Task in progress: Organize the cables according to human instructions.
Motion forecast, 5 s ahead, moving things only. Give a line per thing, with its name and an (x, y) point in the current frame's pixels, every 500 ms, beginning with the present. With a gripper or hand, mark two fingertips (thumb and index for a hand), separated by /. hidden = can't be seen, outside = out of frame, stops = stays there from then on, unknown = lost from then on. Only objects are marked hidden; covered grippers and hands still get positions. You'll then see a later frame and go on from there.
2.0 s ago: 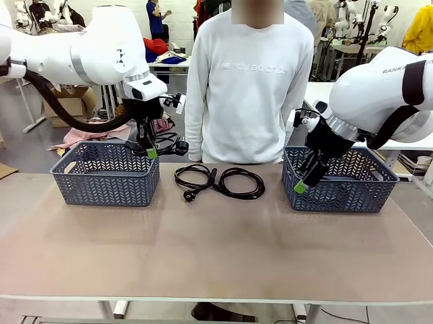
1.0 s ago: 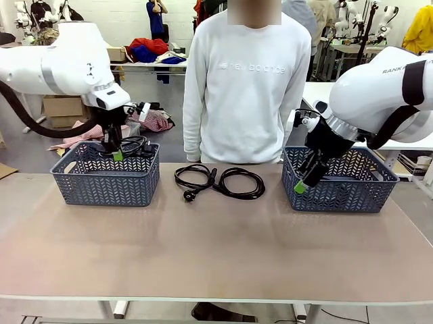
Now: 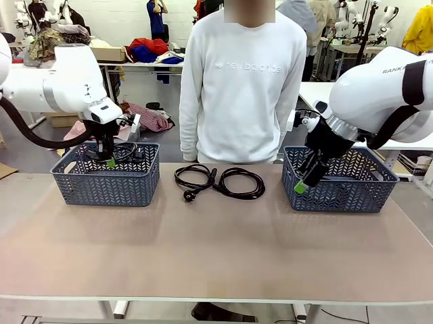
black coiled power cable: (114, 154) (115, 180) stops
robot's left gripper: (111, 166)/(113, 162) (109, 167)/(113, 155) (106, 164)/(112, 149) (107, 163)/(112, 148) (108, 163)/(113, 148) (133, 162)/(135, 148) (155, 170)/(154, 154) (167, 181)/(164, 165) stops

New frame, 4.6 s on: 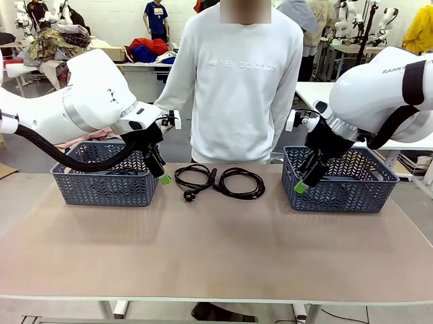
hand on the left: outside outside (120, 148)/(114, 157) (116, 147)/(109, 157) (109, 146)/(104, 156) (102, 146)/(96, 156) (99, 149)/(94, 158) stops
robot's left gripper: (167, 181)/(164, 165) (167, 181)/(164, 165) (167, 181)/(164, 165) (167, 181)/(164, 165) (169, 180)/(163, 164) (183, 170)/(173, 155) (190, 171)/(178, 157) (191, 171)/(179, 157) (192, 171)/(180, 158) (202, 181)/(188, 169) (206, 184)/(192, 172)

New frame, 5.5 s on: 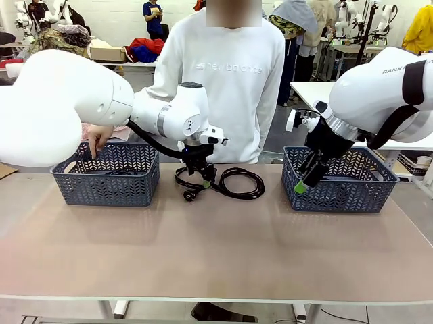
black coiled power cable: (196, 181) (196, 181) (196, 181) (196, 181) (196, 181) (193, 180) (192, 177) (193, 174) (198, 161) (195, 147) (186, 140)
hand on the left: (99, 149)/(94, 158) (100, 150)/(96, 159) (100, 151)/(97, 160) (101, 151)/(99, 161) (103, 151)/(100, 161) (104, 150)/(102, 161) (105, 149)/(102, 160) outside (112, 140)/(101, 140) outside outside
robot's left gripper: (207, 186)/(193, 174) (208, 188)/(194, 177) (208, 190)/(195, 178) (208, 188)/(194, 177) (207, 189)/(195, 179) (205, 187)/(199, 182) (202, 184)/(202, 183) (203, 179)/(201, 178) (210, 166)/(208, 164) (204, 152)/(203, 149) (183, 143)/(183, 140)

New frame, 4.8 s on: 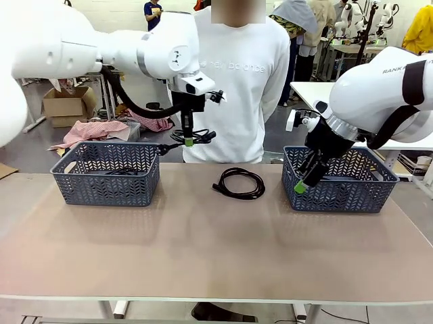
black coiled power cable: (189, 140) (183, 139) (178, 139) (166, 132) (137, 134) (126, 142) (115, 149) (114, 157) (116, 165) (117, 173) (118, 175)
robot's left gripper: (192, 145)/(192, 143) (177, 141)/(177, 139) (180, 143)/(180, 141) (166, 137)/(166, 135) (139, 138)/(141, 136) (117, 146)/(119, 143) (113, 156)/(114, 153) (113, 161)/(115, 158) (115, 163)/(117, 158) (113, 165)/(120, 152) (107, 159)/(119, 146)

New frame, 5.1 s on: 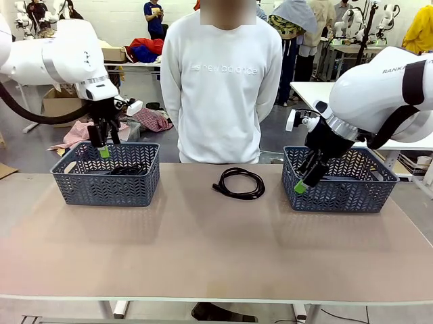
robot's left gripper: (106, 157)/(118, 144) (107, 152)/(119, 140) (107, 153)/(119, 140) (119, 151)/(128, 139) (137, 167)/(140, 152) (149, 182)/(151, 165) stops

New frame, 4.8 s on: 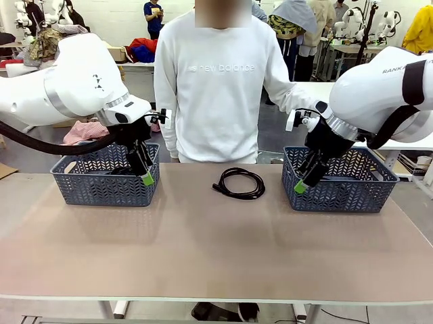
robot's right gripper: (302, 173)/(297, 190) (302, 173)/(297, 190) (295, 171)/(290, 188) (269, 168)/(263, 184) (252, 172)/(246, 187) (252, 171)/(245, 186) (251, 173)/(245, 188) (243, 184)/(235, 199) (240, 185)/(231, 201) (239, 187)/(230, 202) (238, 189)/(229, 204)

